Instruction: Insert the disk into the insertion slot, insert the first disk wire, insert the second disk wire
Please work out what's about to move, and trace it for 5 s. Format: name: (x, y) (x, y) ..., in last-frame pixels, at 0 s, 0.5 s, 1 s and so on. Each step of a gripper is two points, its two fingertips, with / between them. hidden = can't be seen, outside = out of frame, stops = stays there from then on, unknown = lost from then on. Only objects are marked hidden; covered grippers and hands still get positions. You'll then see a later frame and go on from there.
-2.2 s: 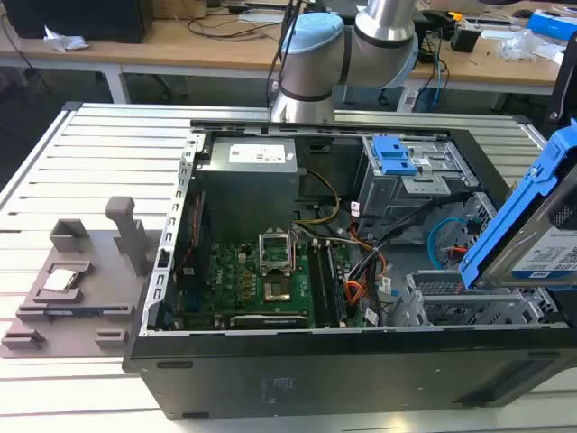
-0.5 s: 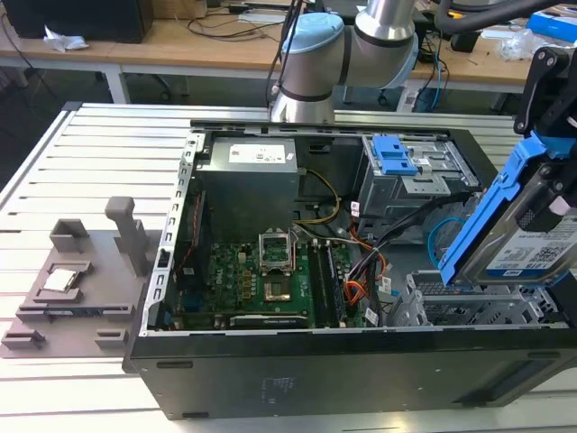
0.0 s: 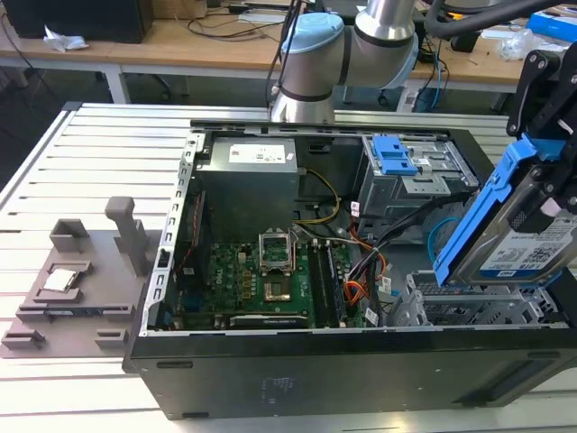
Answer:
hard disk in blue caddy: (523, 218) (517, 221) (512, 225) (508, 229) (504, 232) (500, 233) (496, 231) (495, 230) (494, 231) (490, 235) (487, 240)
gripper: (509, 197)/(525, 223) (503, 200)/(519, 225) (497, 206)/(512, 231) (494, 210)/(509, 235) (491, 214)/(505, 239) (489, 216)/(502, 241) (484, 214)/(497, 238) (481, 208)/(494, 231) (481, 211)/(494, 234) (478, 216)/(490, 239) (475, 221)/(487, 244)

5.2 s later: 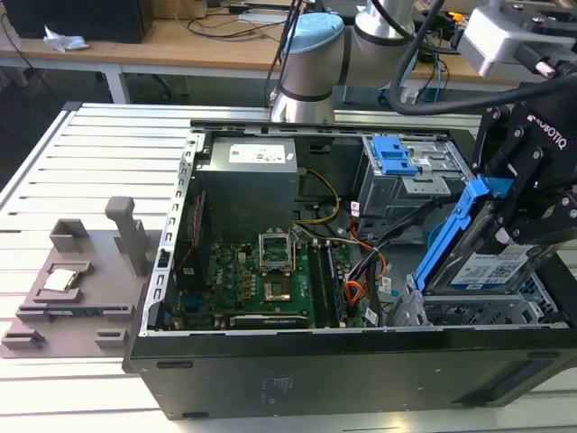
hard disk in blue caddy: (486, 242) (483, 246) (481, 250) (479, 254) (476, 258) (474, 261) (471, 264) (465, 277) (450, 306) (447, 312) (447, 312)
gripper: (473, 223)/(485, 246) (470, 228)/(482, 251) (468, 231)/(479, 254) (466, 235)/(477, 258) (462, 240)/(473, 263) (459, 245)/(470, 267) (458, 248)/(467, 270) (458, 248)/(467, 270) (456, 244)/(469, 273) (457, 245)/(469, 273) (460, 253)/(465, 265)

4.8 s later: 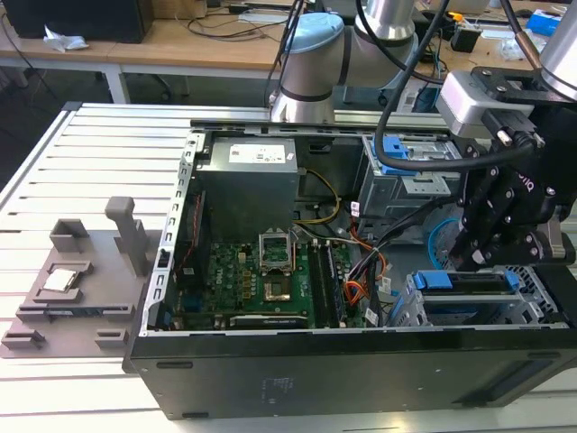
gripper: (459, 251)/(466, 268) (462, 258)/(462, 259) (462, 259)/(462, 259) (466, 258)/(467, 259) (480, 256)/(481, 257) (480, 258)/(481, 258) (478, 261)/(479, 262) (477, 264)/(477, 264) (477, 264)/(477, 265) (477, 264)/(477, 265) (474, 259)/(479, 270)

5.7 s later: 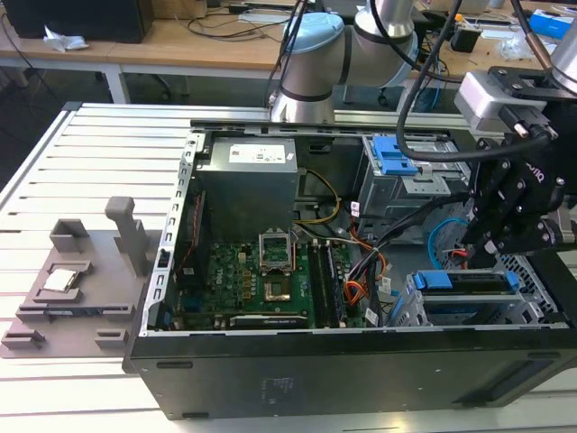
gripper: (471, 244)/(479, 259) (465, 236)/(473, 251) (467, 236)/(474, 251) (468, 243)/(476, 258) (475, 246)/(483, 261) (476, 249)/(483, 264) (476, 249)/(483, 264) (478, 254)/(481, 259) (478, 255)/(481, 260) (485, 257)/(488, 262) (484, 260)/(487, 265)

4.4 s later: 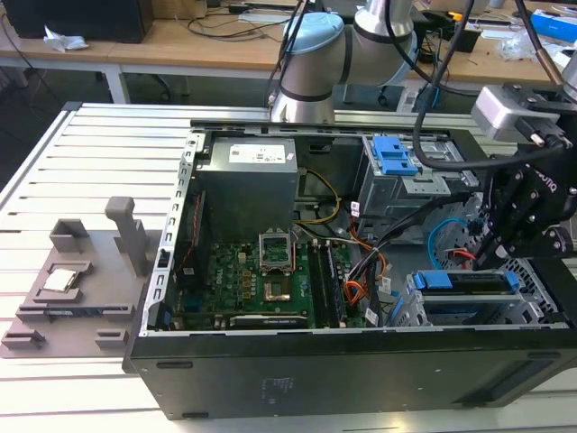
gripper: (484, 256)/(487, 261) (484, 260)/(487, 265) (485, 261)/(488, 266) (485, 262)/(488, 267) (485, 265)/(487, 270) (486, 268)/(488, 273) (486, 269)/(488, 274) (485, 269)/(488, 275) (491, 257)/(497, 267) (501, 242)/(501, 242) (507, 230)/(507, 230)

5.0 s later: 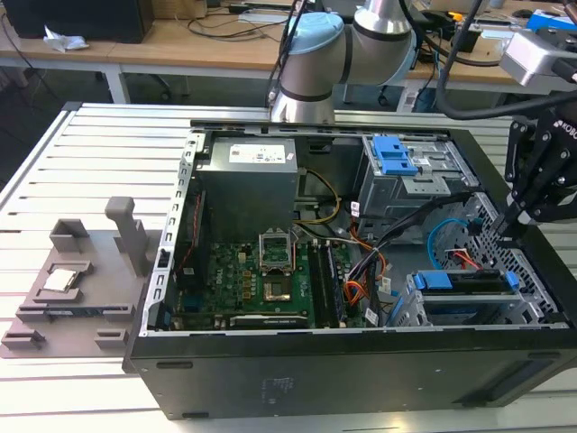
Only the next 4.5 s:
gripper: (507, 230)/(507, 230) (507, 230)/(507, 230) (507, 229)/(507, 230) (503, 223)/(512, 237) (501, 220)/(515, 240) (494, 213)/(509, 231) (482, 210)/(497, 228) (464, 215)/(478, 232) (463, 219)/(477, 236) (465, 222)/(474, 234)

